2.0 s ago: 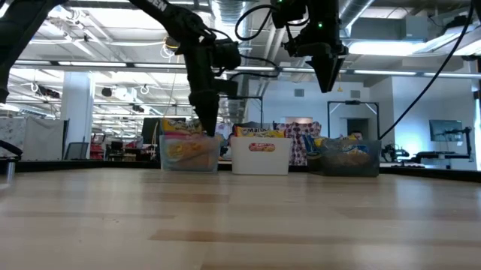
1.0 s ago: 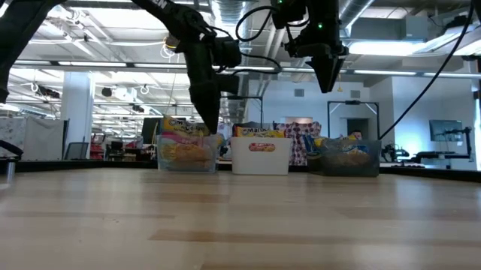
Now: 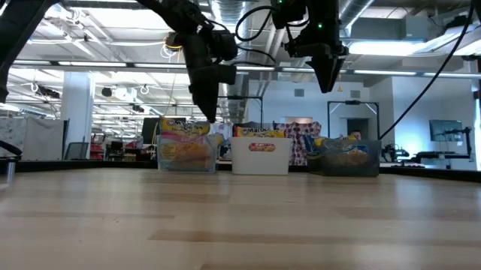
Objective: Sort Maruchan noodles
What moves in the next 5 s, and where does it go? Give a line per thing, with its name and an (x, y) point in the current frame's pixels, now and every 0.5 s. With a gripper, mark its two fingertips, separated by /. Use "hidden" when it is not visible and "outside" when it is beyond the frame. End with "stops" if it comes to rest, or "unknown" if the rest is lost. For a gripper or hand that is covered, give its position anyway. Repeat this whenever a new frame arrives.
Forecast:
robot's left gripper: (213, 120)/(213, 120) (194, 60)/(194, 60) (141, 33)/(141, 32) (132, 17)/(131, 3) (85, 12)/outside (13, 50)/(6, 33) outside outside outside outside outside
robot's right gripper: (326, 93)/(331, 91) (327, 92)/(331, 92) (327, 88)/(330, 89) (325, 84)/(327, 86) (325, 76)/(326, 79) (329, 66)/(327, 71) (331, 63)/(329, 68) (328, 63)/(326, 68) stops

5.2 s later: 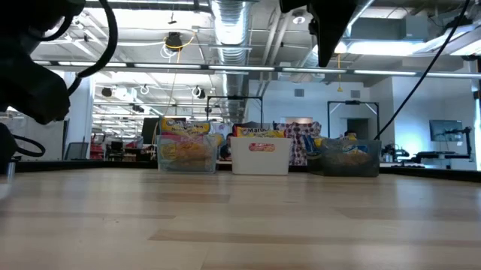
blue Maruchan soy sauce ramen packet: hidden hidden (77, 164) (147, 156) (191, 136) (197, 131) (212, 117) (232, 91) (252, 58) (272, 25) (275, 24)
robot's left gripper: outside outside (122, 139)/(122, 139) (173, 120)/(173, 120) (200, 99)/(200, 99) (203, 96)/(203, 96) (214, 83)/(214, 83) (237, 52)/(237, 52) (263, 2)/(263, 2) outside outside
robot's right gripper: (326, 63)/(324, 68) (353, 67)/(349, 70) (354, 37)/(353, 42) outside outside outside outside outside/(302, 9) outside/(303, 13) outside/(294, 8) outside/(287, 10)

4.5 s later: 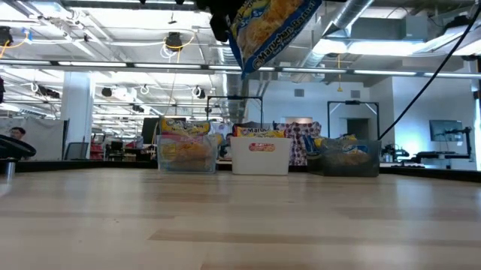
blue Maruchan soy sauce ramen packet: (272, 25) (275, 24) (278, 23) (286, 26) (313, 47) (334, 69) (344, 95) (346, 114) (341, 122) (340, 125) (343, 130)
robot's left gripper: outside outside (268, 2)/(268, 2) outside outside (252, 15)/(253, 5) (247, 25)/(248, 17) (246, 29)/(247, 21) (245, 32)/(247, 24) (243, 37)/(245, 30) (241, 40)/(244, 34)
robot's right gripper: outside/(294, 8) outside/(287, 10) (282, 1)/(282, 2) (298, 12)/(299, 12) (323, 42)/(324, 42) (333, 40)/(333, 40) (348, 74)/(348, 74) (349, 105)/(349, 105) (339, 96)/(339, 96) (341, 118)/(341, 118) (346, 124)/(347, 125)

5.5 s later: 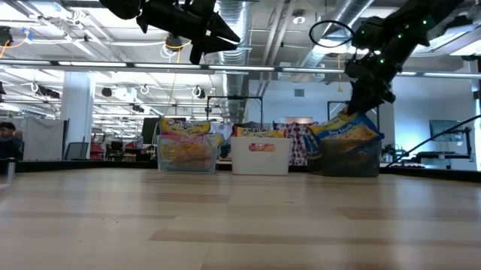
robot's left gripper: (236, 46)/(239, 40) (237, 45)/(239, 39) (237, 43)/(239, 37) (237, 42)/(240, 36) (238, 41)/(240, 35) (238, 41)/(240, 35) (238, 40)/(240, 34) (231, 28)/(233, 21) (202, 25)/(203, 18) (166, 35)/(164, 27) (141, 63)/(138, 56)
robot's right gripper: (344, 115)/(350, 118) (354, 105)/(362, 110) (357, 113)/(366, 118) (350, 140)/(360, 143) (353, 133)/(360, 135) (321, 107)/(327, 112) (325, 128)/(333, 131) (325, 94)/(331, 99) (319, 66)/(323, 72) (309, 36)/(313, 45) (301, 6)/(303, 19)

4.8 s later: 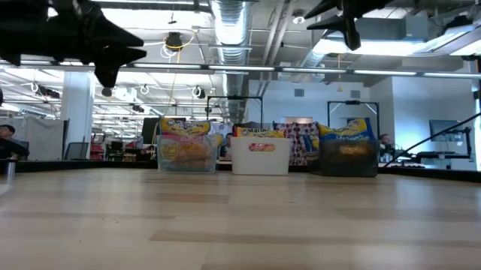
robot's left gripper: (147, 51)/(145, 43) (137, 89)/(135, 84) (135, 97)/(134, 91) (134, 104)/(134, 98) stops
robot's right gripper: (302, 17)/(305, 28) outside/(305, 6) outside outside (375, 46)/(372, 55) (371, 74)/(369, 82) (370, 78)/(368, 87) stops

